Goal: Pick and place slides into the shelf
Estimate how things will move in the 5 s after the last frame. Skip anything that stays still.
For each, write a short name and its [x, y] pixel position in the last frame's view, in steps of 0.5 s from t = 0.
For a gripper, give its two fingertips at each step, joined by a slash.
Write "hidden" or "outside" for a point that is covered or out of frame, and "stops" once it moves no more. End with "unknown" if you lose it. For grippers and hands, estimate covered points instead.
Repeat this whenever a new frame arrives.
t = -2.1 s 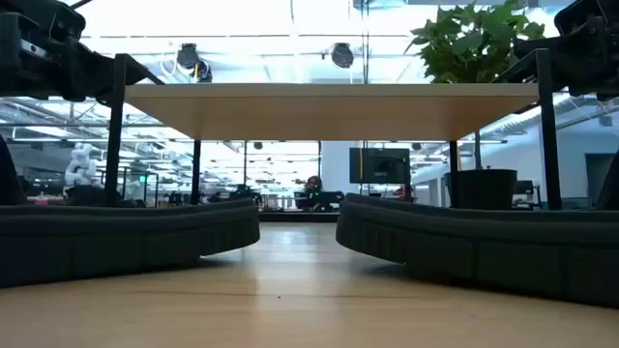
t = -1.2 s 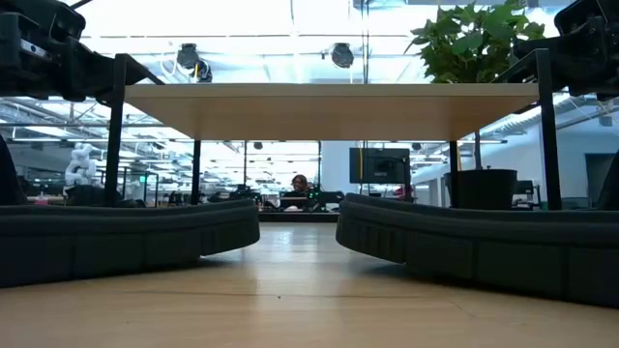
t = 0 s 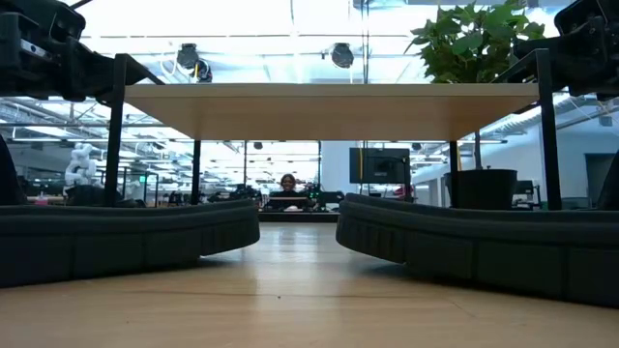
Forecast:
robot's left gripper: [148, 73]/[146, 72] [148, 73]/[146, 72] [148, 73]/[146, 72] [148, 73]/[146, 72] [148, 73]/[146, 72] [135, 19]/[133, 17] outside [144, 4]/[145, 4] outside outside outside

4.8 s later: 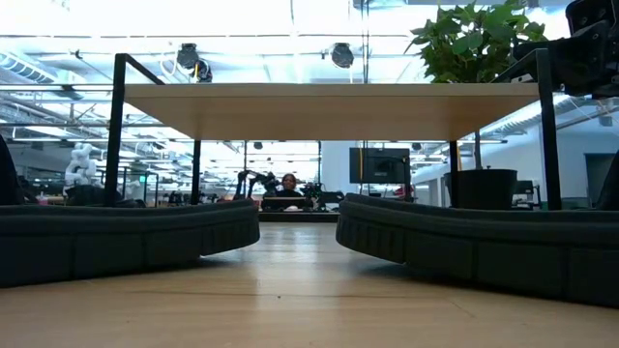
black slide shoe: hidden hidden hidden hidden hidden hidden hidden hidden hidden [34, 201] [41, 138]
robot's left gripper: outside [171, 32]/[171, 32] [120, 86]/[119, 86] [54, 89]/[49, 86] [41, 131]/[6, 112] [41, 116]/outside outside outside outside outside outside
robot's right gripper: [523, 54]/[523, 54] [522, 54]/[522, 54] [522, 56]/[522, 56] [514, 59]/[514, 59] [511, 61]/[511, 61] stops

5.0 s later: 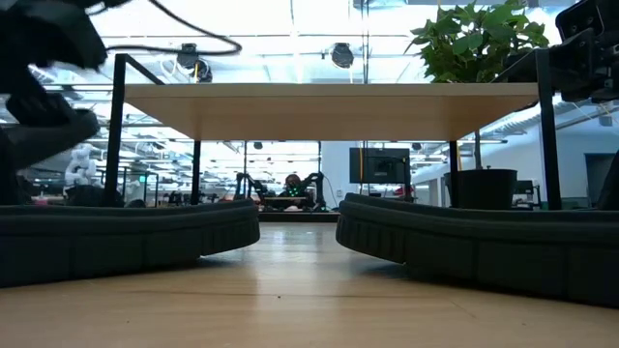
black slide shoe: [41, 138] [47, 58] [99, 10] [193, 15] [230, 39] [234, 64] stops
robot's left gripper: outside outside outside outside [243, 4]/[243, 4] [256, 48]/[256, 48] [265, 79]/[261, 70] [271, 94]/[258, 73] [265, 45]/[242, 23] outside outside
robot's right gripper: [512, 65]/[512, 65] [512, 64]/[512, 64] [511, 65]/[511, 65] [511, 51]/[511, 51] stops

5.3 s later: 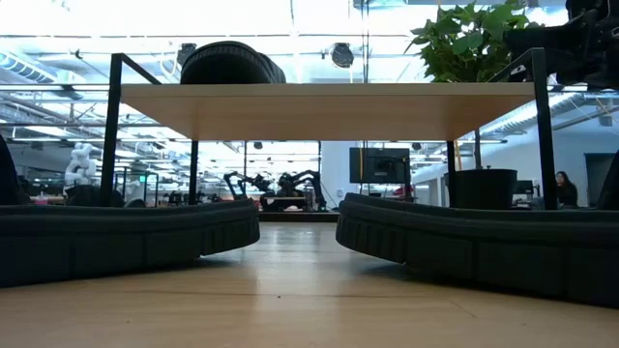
robot's left gripper: outside outside [94, 8]/[94, 8] [92, 1]/[92, 1] [95, 3]/[94, 3] [114, 14]/[113, 14] [117, 20]/[113, 18] [115, 34]/[110, 33] [116, 36]/[111, 34] stops
robot's right gripper: [512, 40]/[512, 40] [511, 37]/[511, 37] [534, 21]/[534, 21] [538, 3]/[538, 3] outside outside [577, 3]/[560, 28] outside outside outside outside

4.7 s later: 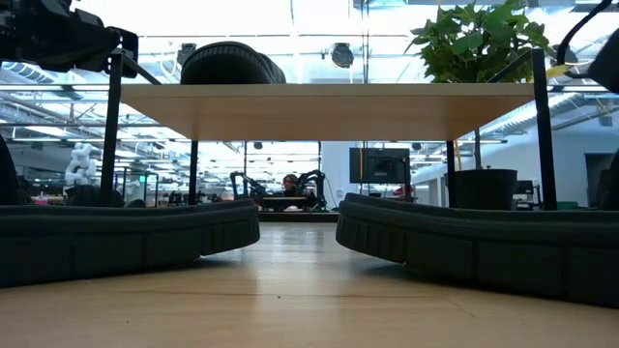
black slide shoe: hidden hidden [604, 180] [597, 115] [578, 41] [556, 9] [527, 3] [484, 4] [466, 9] [422, 15] [405, 26]
robot's left gripper: [116, 37]/[112, 36] [116, 40]/[111, 39] [115, 45]/[110, 44] [115, 46]/[110, 45] [113, 49]/[109, 48] [112, 57]/[107, 56] [126, 15]/[122, 15] outside [136, 42]/[136, 42] [135, 49]/[135, 49] [136, 49]/[134, 49]

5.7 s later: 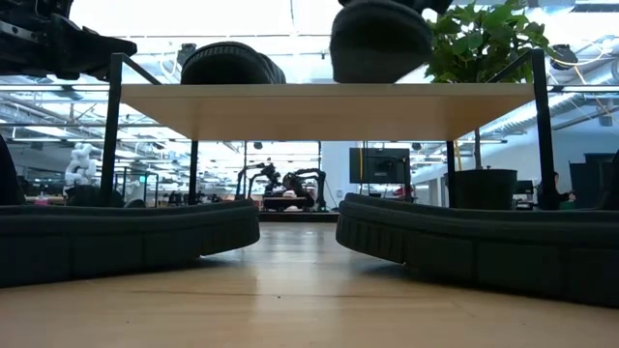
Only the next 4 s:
black slide shoe: [381, 41] [386, 49] [392, 57] [394, 60] stops
robot's right gripper: outside [388, 34]/[388, 35] [383, 41]/[381, 49] [378, 49]/[375, 68] [383, 42]/[377, 70] [399, 1]/[388, 27] outside outside outside

